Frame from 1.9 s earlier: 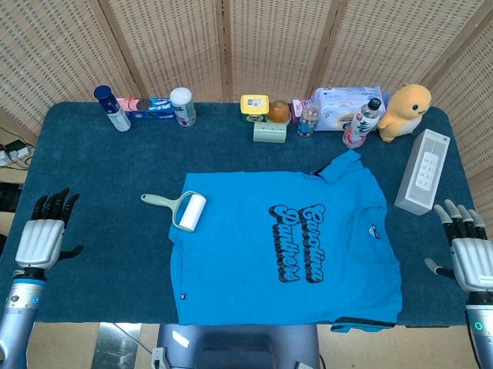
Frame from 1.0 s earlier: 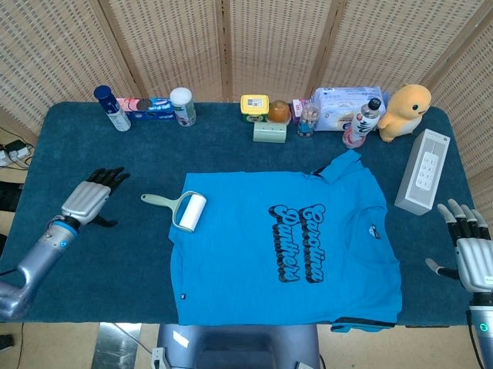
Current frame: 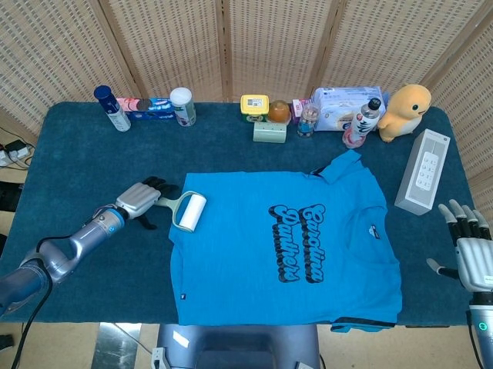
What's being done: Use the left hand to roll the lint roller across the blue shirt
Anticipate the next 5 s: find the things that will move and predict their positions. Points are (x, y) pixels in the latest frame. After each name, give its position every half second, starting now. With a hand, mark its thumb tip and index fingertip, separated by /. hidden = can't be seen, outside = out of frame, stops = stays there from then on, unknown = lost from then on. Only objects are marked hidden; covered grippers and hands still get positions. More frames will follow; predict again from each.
pale green lint roller: (180, 209) (179, 210) (177, 210) (177, 209) (182, 209) (183, 206) (179, 203) (178, 197) (177, 196) (185, 196) (193, 197)
left robot hand: (156, 228)/(179, 188) (161, 226)/(174, 194) (164, 223)/(172, 198) (167, 218)/(175, 197) (171, 215)/(176, 198) (172, 212)/(177, 196) (168, 209)/(173, 193) (166, 204)/(172, 187) (167, 203)/(172, 186) (176, 202)/(180, 187) (184, 202)/(188, 188)

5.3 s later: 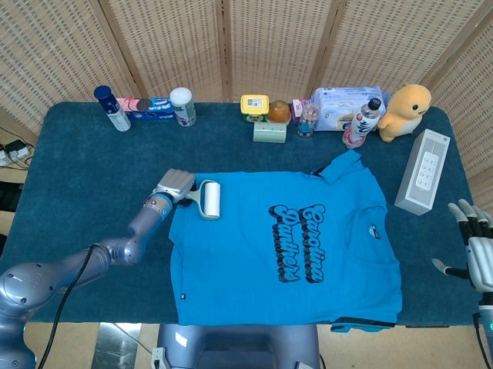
pale green lint roller: (199, 198) (212, 199) (227, 200) (239, 200) (242, 199) (246, 202) (260, 205) (257, 205) (246, 204) (219, 200) (194, 195)
left robot hand: (190, 203)/(193, 188) (203, 205)/(207, 189) (218, 207)/(222, 190) (230, 208)/(235, 191) (233, 207)/(238, 191) (238, 210)/(243, 194) (251, 214)/(257, 198) (249, 213)/(256, 198) (239, 211)/(245, 197) (211, 207)/(217, 192) (186, 203)/(192, 188)
right robot hand: (433, 260)/(450, 204) (437, 259)/(455, 203) (440, 258)/(459, 202) (441, 258)/(462, 202) (442, 258)/(462, 202) (444, 258)/(465, 202) (446, 258)/(468, 202) (446, 258)/(468, 203) (445, 258)/(466, 203) (443, 259)/(463, 204) (440, 261)/(458, 205)

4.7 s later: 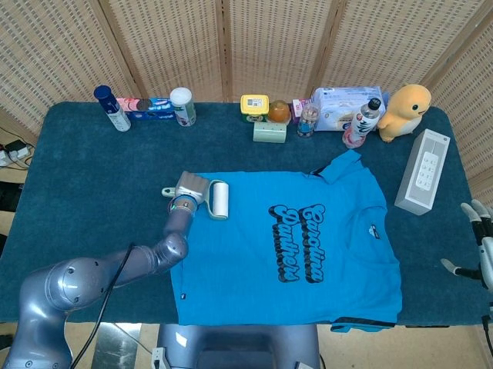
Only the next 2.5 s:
pale green lint roller: (207, 198) (185, 194) (190, 197) (185, 203) stops
left robot hand: (200, 205)/(206, 190) (177, 201)/(183, 186) (180, 200)/(186, 184) (176, 210)/(197, 165) (159, 208)/(176, 161) (77, 245)/(69, 194)
right robot hand: (442, 260)/(462, 204) (438, 261)/(456, 206) (436, 262)/(454, 207) (434, 263)/(452, 208) (432, 264)/(448, 208) (434, 264)/(448, 208)

